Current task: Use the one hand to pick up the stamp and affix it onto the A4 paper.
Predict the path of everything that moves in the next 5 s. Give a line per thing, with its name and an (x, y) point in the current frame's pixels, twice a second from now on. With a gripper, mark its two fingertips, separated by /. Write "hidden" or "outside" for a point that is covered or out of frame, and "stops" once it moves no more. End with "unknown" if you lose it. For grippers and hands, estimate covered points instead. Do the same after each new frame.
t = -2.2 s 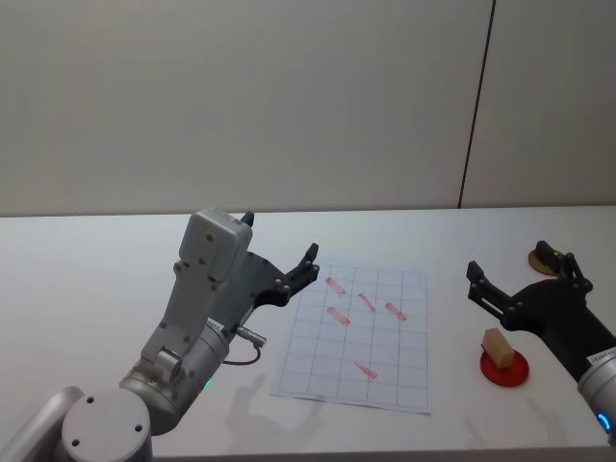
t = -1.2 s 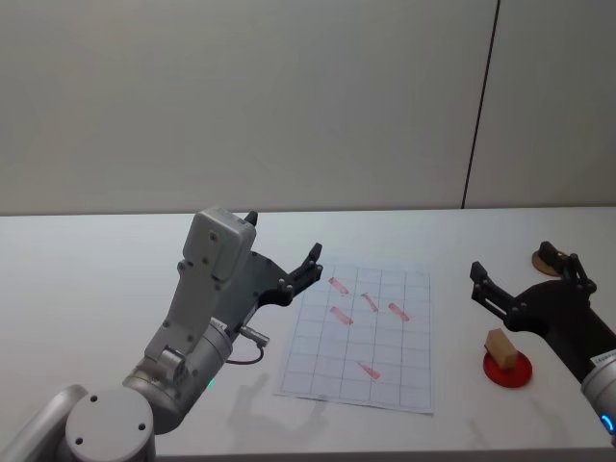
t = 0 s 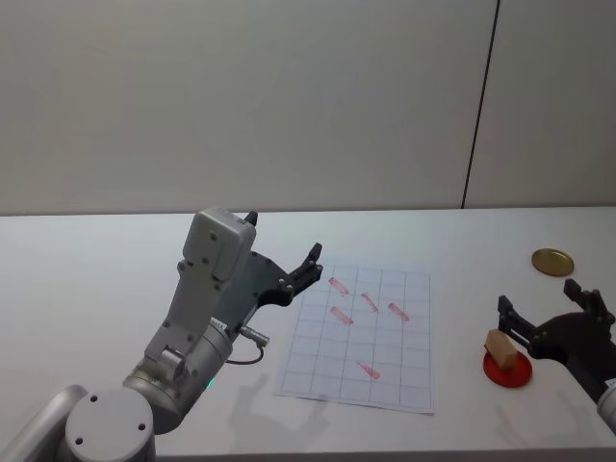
wooden stamp: (500, 348) (500, 348) (500, 348) (500, 348) (500, 348) (500, 348) (501, 348) (503, 347) (505, 339) (498, 308) (467, 295)
robot's right gripper: (500, 305)/(561, 288) (501, 314)/(561, 299) (494, 323)/(552, 309) (483, 329)/(539, 316) (479, 340)/(533, 326) (481, 343)/(514, 333) (491, 343)/(503, 340) (494, 344)/(506, 340) (496, 336)/(508, 332) (488, 296)/(501, 292) (455, 290)/(467, 286)

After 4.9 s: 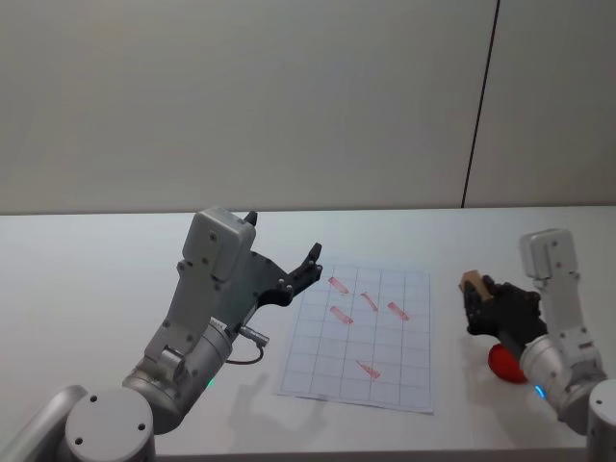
wooden stamp: (475, 291) (432, 311) (391, 326) (381, 329) (377, 331) (376, 337) (375, 340) (379, 341) (382, 342) (381, 328) (380, 315)
robot's right gripper: (463, 287)/(475, 283) (420, 309)/(431, 304) (384, 324)/(394, 318) (373, 327)/(384, 321) (368, 328)/(378, 321) (365, 337)/(375, 330) (366, 341)/(376, 334) (370, 342)/(379, 335) (374, 346)/(384, 340) (377, 348)/(387, 342) (373, 323)/(383, 317)

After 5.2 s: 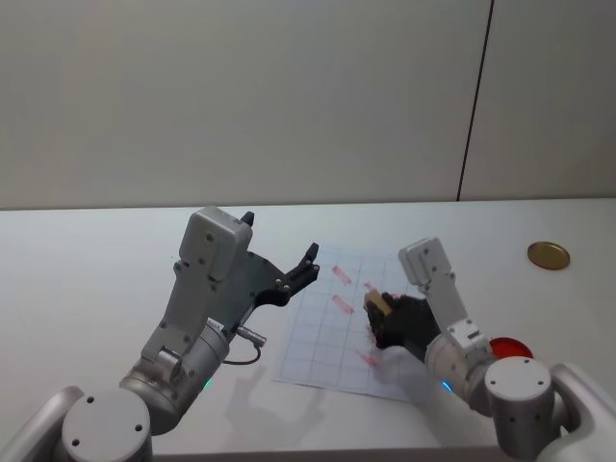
wooden stamp: (379, 310) (393, 286) (439, 292) (475, 311) (510, 330) (520, 335) (518, 342) (506, 349) stops
robot's right gripper: (370, 305)/(381, 299) (387, 284)/(398, 278) (430, 290)/(442, 285) (474, 309)/(486, 304) (501, 328)/(513, 324) (510, 332)/(522, 328) (507, 340)/(519, 336) (496, 347)/(507, 343) (481, 343)/(512, 333) (476, 336)/(529, 318) (474, 312)/(529, 293)

